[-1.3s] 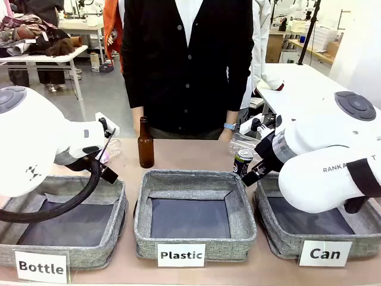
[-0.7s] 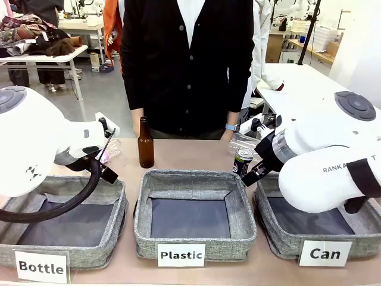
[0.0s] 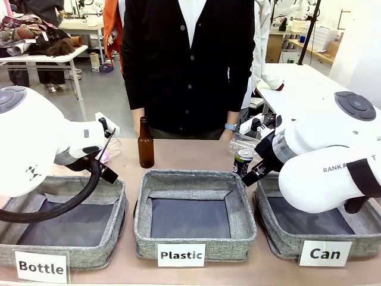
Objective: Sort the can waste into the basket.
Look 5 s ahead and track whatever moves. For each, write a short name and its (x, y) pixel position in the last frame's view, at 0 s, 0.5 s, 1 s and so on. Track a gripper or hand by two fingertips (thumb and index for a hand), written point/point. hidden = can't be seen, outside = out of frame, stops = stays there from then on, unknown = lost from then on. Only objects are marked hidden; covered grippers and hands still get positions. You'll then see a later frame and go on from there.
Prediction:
dark brown glass bottle: (146, 144) (146, 144) (146, 144) (146, 144) (146, 144) (146, 144) (146, 144) (147, 140) (149, 130) (111, 145) (75, 184)
hand on the left: (145, 141)/(141, 149) (146, 141)/(142, 149) (147, 142)/(142, 149) (148, 142)/(143, 150) (156, 134)/(151, 140) (164, 126)/(159, 131) (162, 136)/(152, 139) (159, 140)/(143, 145) (157, 118)/(145, 133) (119, 131)/(107, 153) (87, 175)/(73, 192)
robot's left gripper: (116, 181)/(94, 167) (116, 181)/(94, 167) (120, 171)/(95, 163) (51, 136)/(33, 146) outside outside outside outside outside outside outside
robot's right gripper: (263, 168)/(243, 182) (263, 168)/(243, 182) (277, 156)/(253, 163) (340, 138)/(320, 123) outside outside outside (345, 151)/(336, 140) (305, 154)/(296, 155) (302, 156)/(297, 161) (282, 150)/(290, 165)

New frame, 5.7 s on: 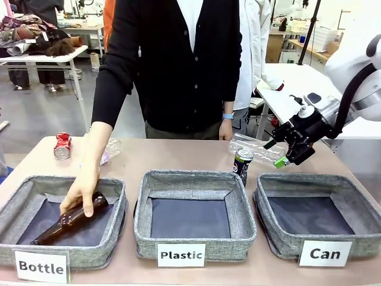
dark brown glass bottle: (72, 220) (79, 223) (83, 225) stops
amber glass bottle: hidden (307, 136) (307, 136) (307, 136) (307, 136) (307, 136) (307, 136) (307, 136) (301, 133) (291, 128) (256, 112)
black drink can: (241, 167) (241, 167) (241, 167) (241, 167) (241, 168) (242, 168) (247, 165) (253, 152) (279, 153) (318, 164) (347, 175)
hand on the left: (89, 214)/(63, 214) (99, 181)/(70, 188) (176, 119)/(171, 125) (153, 134)/(148, 141) (141, 141)/(136, 148) (137, 142)/(133, 150) (138, 141)/(134, 149) (142, 141)/(137, 148) (146, 140)/(141, 148) (150, 140)/(145, 147) (167, 138)/(160, 143)
hand on the right: (220, 138)/(225, 142) (224, 138)/(227, 144) (232, 142)/(236, 150) (221, 142)/(225, 149) (217, 141)/(221, 149) (218, 142)/(222, 149) (228, 137)/(234, 142) (251, 121)/(262, 125) (269, 115)/(284, 120) (282, 118)/(299, 125) (258, 108)/(270, 117)
robot's right gripper: (265, 150)/(275, 166) (258, 151)/(266, 166) (247, 155)/(256, 169) (236, 160)/(246, 174) (232, 163)/(243, 176) (233, 170)/(237, 173) (235, 171)/(235, 172) (235, 168)/(235, 169) (256, 145)/(257, 146) (307, 185)/(309, 186) (341, 199)/(342, 200)

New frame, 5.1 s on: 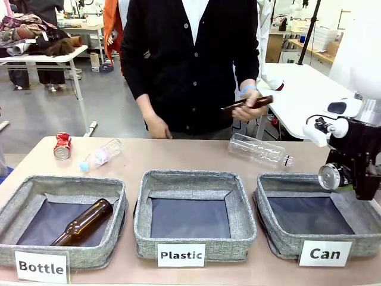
amber glass bottle: (246, 107) (208, 98) (148, 124) (58, 183) (51, 217) (55, 221) stops
black drink can: (352, 177) (348, 176) (343, 180) (308, 219) stops
hand on the left: (171, 138)/(164, 142) (192, 100)/(186, 116) (158, 109)/(141, 124) (85, 165)/(55, 167) (76, 204)/(42, 207) (83, 175)/(56, 182) (129, 146)/(117, 151) (148, 136)/(144, 141) (144, 139)/(139, 146) (141, 144)/(136, 151) (142, 142)/(137, 150)
hand on the right: (248, 105)/(258, 114) (205, 95)/(203, 103) (199, 107)/(195, 116) (230, 137)/(235, 142) (227, 138)/(233, 139) (226, 139)/(231, 141) (220, 139)/(225, 144) (217, 140)/(222, 147) (218, 141)/(222, 148) (221, 145)/(224, 153) (220, 142)/(224, 149)
robot's right gripper: (340, 198)/(341, 199) (329, 191)/(333, 196) (324, 181)/(340, 201) (320, 176)/(334, 198) (315, 175)/(327, 198) (306, 171)/(312, 187) (330, 158)/(344, 149) (356, 173)/(368, 149) stops

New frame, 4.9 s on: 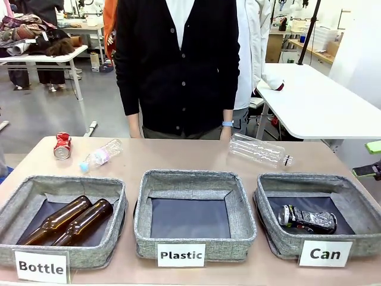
small plastic bottle with blue cap: (102, 155) (102, 155) (102, 155) (102, 155) (102, 155) (101, 156) (125, 143) (173, 125) (196, 138) (192, 181) (201, 216)
hand on the left: (141, 142)/(136, 150) (147, 142)/(142, 150) (158, 132)/(153, 139) (171, 119)/(166, 126) (133, 131)/(120, 140) (107, 164)/(83, 167) (122, 144)/(111, 160) (167, 126)/(173, 143) (192, 141)/(195, 164) (189, 175)/(175, 195) (178, 145)/(168, 162)
hand on the right: (220, 142)/(224, 150) (221, 140)/(225, 147) (226, 141)/(230, 147) (232, 142)/(235, 149) (233, 142)/(236, 150) (234, 141)/(238, 148) (233, 141)/(236, 148) (231, 141)/(235, 148) (232, 140)/(236, 147) (233, 138)/(237, 145) (228, 140)/(232, 147)
robot's left gripper: outside outside (25, 151)/outside (37, 144)/(5, 154) (49, 130)/(19, 142) (44, 121)/(22, 136) outside outside (39, 127)/(13, 141) (69, 136)/(43, 143) (72, 143)/(48, 145)

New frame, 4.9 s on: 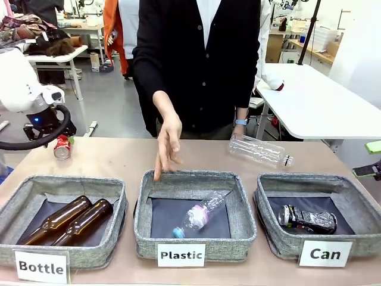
crushed red can: (63, 146) (63, 146) (63, 146) (62, 146) (62, 145) (59, 139) (40, 122) (19, 148) (23, 152) (63, 146) (60, 147)
small plastic bottle with blue cap: (199, 215) (210, 219) (209, 219) (208, 219) (208, 219) (208, 219) (208, 219) (208, 219) (208, 219) (208, 219) (215, 218)
large clear plastic bottle: (260, 151) (260, 151) (260, 151) (260, 151) (260, 151) (260, 151) (259, 151) (255, 145) (236, 127) (213, 157) (194, 194)
hand on the left: (177, 150)/(166, 170) (180, 122)/(175, 129) (157, 133)/(152, 140) (143, 140)/(137, 147) (142, 141)/(137, 148) (143, 141)/(138, 148) (149, 140)/(144, 148) (155, 139)/(149, 147) (155, 139)/(149, 146) (153, 138)/(147, 145) (152, 138)/(146, 144)
hand on the right: (231, 139)/(235, 147) (218, 141)/(223, 148) (215, 140)/(220, 147) (214, 140)/(219, 146) (214, 139)/(220, 143) (220, 134)/(228, 138) (244, 121)/(259, 130) (255, 140)/(272, 145) (249, 119)/(241, 141) (220, 144)/(210, 165) (202, 158)/(190, 176)
robot's left gripper: (73, 143)/(48, 146) (73, 145)/(49, 147) (72, 147)/(48, 149) (64, 149)/(62, 149) (69, 146)/(58, 147) (67, 142)/(55, 144) (52, 115)/(40, 118) (16, 152)/(9, 153) (18, 155)/(11, 156) (50, 150)/(45, 152) (85, 147)/(80, 145)

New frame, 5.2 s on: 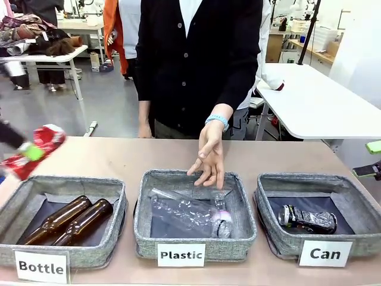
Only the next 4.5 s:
black drink can: (308, 219) (308, 219) (308, 219) (308, 219) (308, 219) (308, 219) (308, 219) (309, 218) (314, 212) (314, 212)
crushed red can: (33, 152) (2, 163) (61, 158) (145, 158) (229, 158) (313, 158) (317, 178) (305, 208) (304, 227) (305, 229)
hand on the left: (151, 138)/(146, 144) (152, 138)/(146, 145) (146, 140)/(142, 147) (144, 140)/(140, 148) (142, 141)/(138, 148) (141, 141)/(136, 148) (152, 141)/(146, 148) (170, 140)/(164, 148) (173, 139)/(167, 147) (168, 139)/(163, 147)
hand on the right: (201, 157)/(188, 174) (214, 134)/(199, 138) (219, 139)/(224, 144) (219, 140)/(224, 145) (219, 141)/(224, 146) (220, 141)/(224, 147) outside outside outside (246, 147)/(250, 153)
robot's left gripper: (46, 155)/(42, 152) outside (63, 164)/(59, 160) (200, 128)/(195, 118) (292, 135)/(286, 122) (316, 165)/(310, 152) (322, 185)/(315, 171) (322, 190)/(311, 168) (312, 171)/(300, 154) (221, 145)/(210, 137)
robot's right gripper: (355, 173)/(367, 149) (355, 173)/(367, 149) (355, 173)/(367, 149) (355, 173)/(367, 149) (363, 177)/(374, 152) outside outside outside outside outside

